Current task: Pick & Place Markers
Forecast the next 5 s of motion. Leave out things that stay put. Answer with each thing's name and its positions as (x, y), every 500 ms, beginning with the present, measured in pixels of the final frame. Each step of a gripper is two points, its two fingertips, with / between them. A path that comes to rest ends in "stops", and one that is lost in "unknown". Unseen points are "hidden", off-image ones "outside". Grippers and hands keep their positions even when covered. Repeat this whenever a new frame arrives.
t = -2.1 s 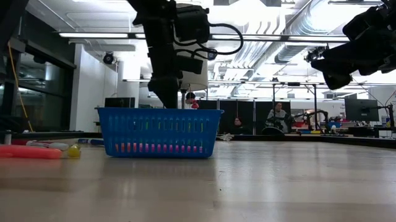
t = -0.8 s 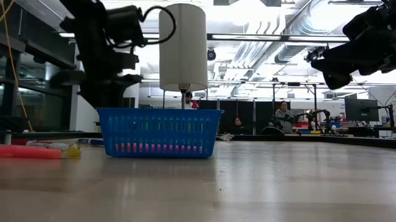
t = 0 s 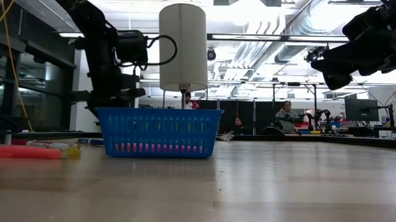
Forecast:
black marker: hidden hidden hidden hidden hidden hidden hidden hidden (132, 96) (168, 91) hidden
robot's left gripper: (120, 131)/(113, 132) (121, 140)/(114, 142) (118, 143)/(111, 144) (111, 145)/(104, 146) (107, 145)/(106, 145) (109, 143)/(109, 143) (116, 134)/(116, 134) (120, 114)/(120, 114) (145, 93)/(145, 93) (178, 86)/(178, 86) (187, 104)/(187, 103)

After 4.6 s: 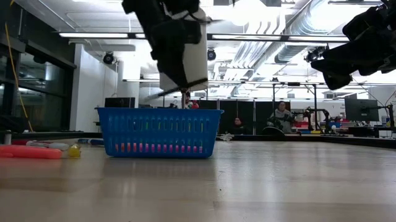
robot's left gripper: (185, 88)/(185, 88) (187, 103)/(187, 103) (185, 114)/(186, 113) (176, 116)/(177, 115) (176, 116)/(177, 115) (174, 116)/(175, 116) (174, 116)/(175, 115) (160, 95)/(162, 94) (122, 100)/(123, 99) (96, 121)/(96, 120) (93, 127)/(90, 128)

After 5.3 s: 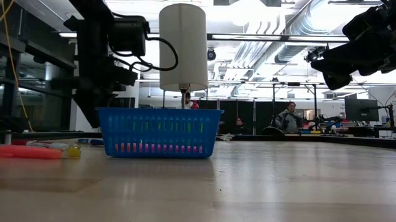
blue marker: (82, 142) (82, 142) (82, 142) (82, 142) (82, 142) (82, 142) (82, 142) (78, 142) (79, 142) (79, 137) (92, 126)
robot's left gripper: (102, 125)/(97, 127) (95, 126)/(78, 128) (94, 134)/(75, 139) (100, 135)/(83, 139) (96, 145)/(78, 148) (89, 151)/(69, 153) (82, 154)/(66, 155) (77, 155)/(69, 155) (74, 155)/(72, 155) (84, 146)/(83, 146) (98, 122)/(98, 122)

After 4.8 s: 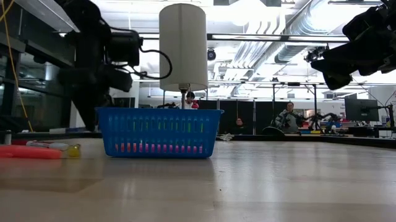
blue marker: (80, 130) (109, 120) (139, 110) (163, 102) hidden hidden hidden hidden hidden hidden hidden
robot's left gripper: (92, 132)/(92, 132) (119, 104)/(119, 103) (150, 94)/(150, 94) (164, 104)/(164, 104) (170, 109)/(170, 109) (166, 121)/(167, 121) (156, 123)/(157, 123) (154, 124)/(155, 124) (157, 123)/(159, 123) (157, 99)/(159, 98) (135, 80)/(137, 77)

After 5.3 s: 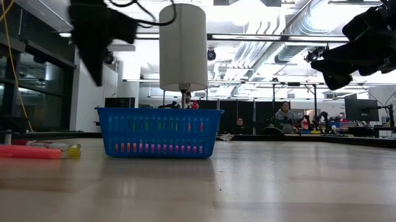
magenta marker: (36, 145) (36, 145) (36, 145) (36, 145) (40, 145) (44, 145) (44, 145) (38, 146) (31, 147) (28, 148) (28, 148)
robot's left gripper: (103, 85)/(102, 83) (46, 116)/(39, 114) (48, 130)/(38, 131) (54, 138)/(43, 139) (62, 138)/(52, 141) (66, 139)/(56, 142) (66, 145)/(55, 149) (59, 148)/(58, 148) stops

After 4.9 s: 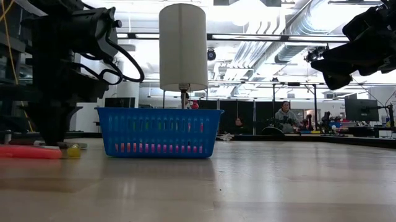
red marker: (41, 146) (46, 134) (50, 113) (76, 93) (121, 88) (146, 99) hidden hidden hidden hidden hidden
magenta marker: (27, 148) (30, 147) (32, 147) (36, 146) (41, 145) (47, 144) (44, 145) (38, 145) (38, 145) (40, 145) (43, 144)
robot's left gripper: (59, 148)/(59, 149) (57, 136)/(57, 136) (63, 113)/(63, 113) (89, 86)/(89, 86) (137, 82)/(137, 82) (159, 101)/(159, 101) (155, 114)/(155, 114) (153, 116)/(154, 116) (152, 116)/(154, 116) (149, 106)/(151, 105) (130, 93)/(131, 92)

